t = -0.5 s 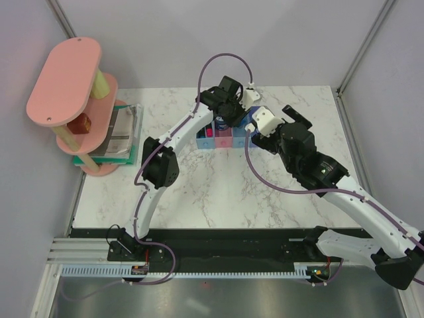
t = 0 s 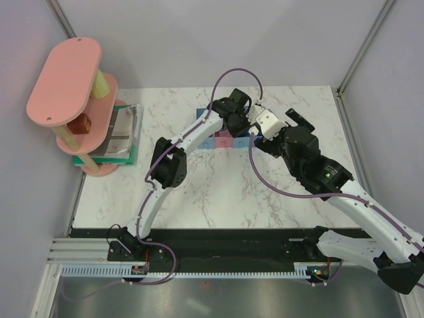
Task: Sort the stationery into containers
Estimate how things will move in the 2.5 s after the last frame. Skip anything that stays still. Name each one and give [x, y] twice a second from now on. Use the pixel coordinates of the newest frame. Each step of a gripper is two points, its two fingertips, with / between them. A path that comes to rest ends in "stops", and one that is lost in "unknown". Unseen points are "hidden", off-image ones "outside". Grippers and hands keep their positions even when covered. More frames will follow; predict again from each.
robot's left gripper: [239, 133]/[241, 136] [238, 130]/[240, 136] [236, 125]/[241, 136] [228, 111]/[239, 128] [147, 111]/[170, 123] [133, 139]/[157, 150]
robot's right gripper: [273, 135]/[294, 116] [272, 137]/[293, 118] [271, 138]/[292, 119] [269, 138]/[289, 119] [268, 144]/[290, 125] [277, 146]/[302, 130]

